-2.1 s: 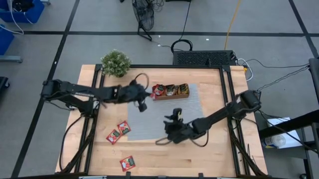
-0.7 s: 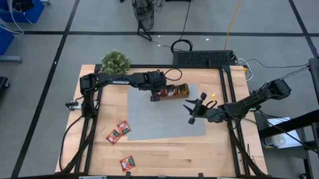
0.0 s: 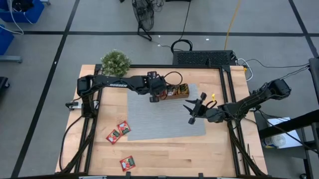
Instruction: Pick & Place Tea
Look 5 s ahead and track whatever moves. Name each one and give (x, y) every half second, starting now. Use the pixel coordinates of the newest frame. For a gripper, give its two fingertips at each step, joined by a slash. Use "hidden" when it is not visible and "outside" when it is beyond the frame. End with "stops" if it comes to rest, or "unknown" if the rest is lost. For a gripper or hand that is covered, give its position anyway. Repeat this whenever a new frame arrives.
robot's left gripper: (158, 83)/(158, 88) (161, 97)/(161, 98) (160, 94)/(160, 94) (160, 93)/(160, 93) (160, 94)/(160, 94) (160, 95)/(160, 95) (159, 93)/(159, 93) (154, 91)/(154, 92) (126, 114)/(130, 119) (120, 118)/(124, 124) (121, 124)/(125, 129)
robot's right gripper: (183, 104)/(185, 100) (183, 104)/(185, 100) (183, 104)/(185, 100) (183, 104)/(185, 100) (183, 104)/(185, 100) (183, 104)/(185, 100) (183, 104)/(185, 100) (183, 104)/(185, 100) (183, 104)/(185, 101) (181, 110)/(182, 106) (181, 110)/(182, 106)

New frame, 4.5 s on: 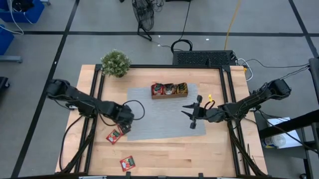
red tea packet: (124, 128) (124, 128) (124, 129) (148, 119) (167, 107) (172, 106) (173, 110) (177, 120) (178, 122) hidden hidden
robot's left gripper: (120, 118)/(124, 124) (121, 124)/(125, 129) (122, 128)/(122, 128) (150, 111)/(150, 111) (166, 104)/(166, 104) (170, 103)/(170, 103) (170, 105)/(170, 106) (172, 112)/(173, 114) (182, 121)/(182, 129) (182, 117)/(182, 123) (181, 119)/(181, 123)
robot's right gripper: (181, 110)/(182, 106) (181, 110)/(182, 106) (181, 110)/(182, 106) (181, 110)/(182, 106) (177, 113)/(177, 109) (174, 111)/(175, 108) (172, 108)/(172, 108) (183, 120)/(183, 120) (181, 123)/(181, 123) stops

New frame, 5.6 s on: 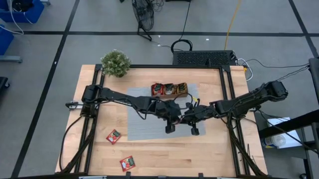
red tea packet: (176, 121) (166, 106) (158, 94) (158, 93) stops
robot's left gripper: (180, 120)/(180, 120) (168, 95)/(168, 95) (158, 91)/(158, 91) (159, 90)/(159, 90) (158, 89)/(158, 89) (157, 88)/(158, 89) (160, 85)/(161, 88) (161, 87)/(162, 90) (162, 84)/(162, 88) (162, 86)/(162, 90) (162, 87)/(162, 91)
robot's right gripper: (179, 123)/(179, 123) (179, 124)/(179, 123) (176, 123)/(175, 121) (174, 121)/(174, 119) stops

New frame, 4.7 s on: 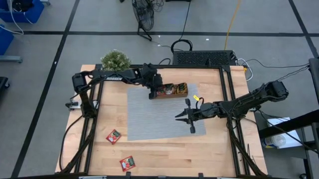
robot's left gripper: (162, 87)/(162, 91) (162, 88)/(162, 91) (164, 88)/(164, 88) (160, 83)/(160, 83) (158, 88)/(158, 88) (160, 89)/(160, 89) (158, 86)/(158, 87) (158, 83)/(160, 87) (155, 76)/(158, 81) (160, 86)/(161, 92) (159, 87)/(160, 92)

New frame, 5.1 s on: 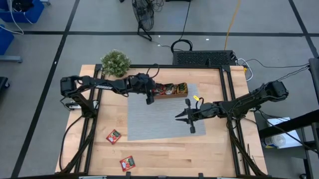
robot's left gripper: (159, 88)/(160, 93) (157, 85)/(159, 90) (160, 86)/(161, 91) (160, 86)/(161, 91) (160, 89)/(161, 89) (158, 88)/(158, 88) (156, 89)/(156, 89) (156, 87)/(156, 88) (155, 85)/(156, 88) (128, 120)/(130, 124) (113, 138)/(115, 141)

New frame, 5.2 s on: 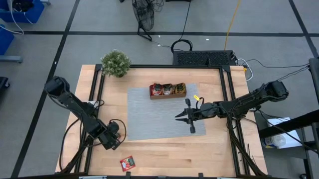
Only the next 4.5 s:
red tea packet: hidden hidden hidden hidden (116, 133) (116, 132) hidden (149, 109) (152, 106) (155, 103)
robot's left gripper: (112, 140)/(114, 142) (111, 137)/(114, 140) (119, 126)/(122, 131) (119, 122)/(121, 129) (113, 125)/(115, 131) (114, 126)/(116, 133) (118, 127)/(118, 128) (138, 112)/(138, 113) (152, 102)/(152, 102) (153, 101)/(152, 101)
robot's right gripper: (175, 119)/(174, 118) (175, 119)/(174, 118) (175, 119)/(174, 117) (175, 119)/(174, 118) (175, 119)/(175, 118) (175, 119)/(175, 118) (175, 119)/(175, 118) (174, 118)/(174, 116) (162, 108)/(162, 105) (155, 108)/(154, 103)

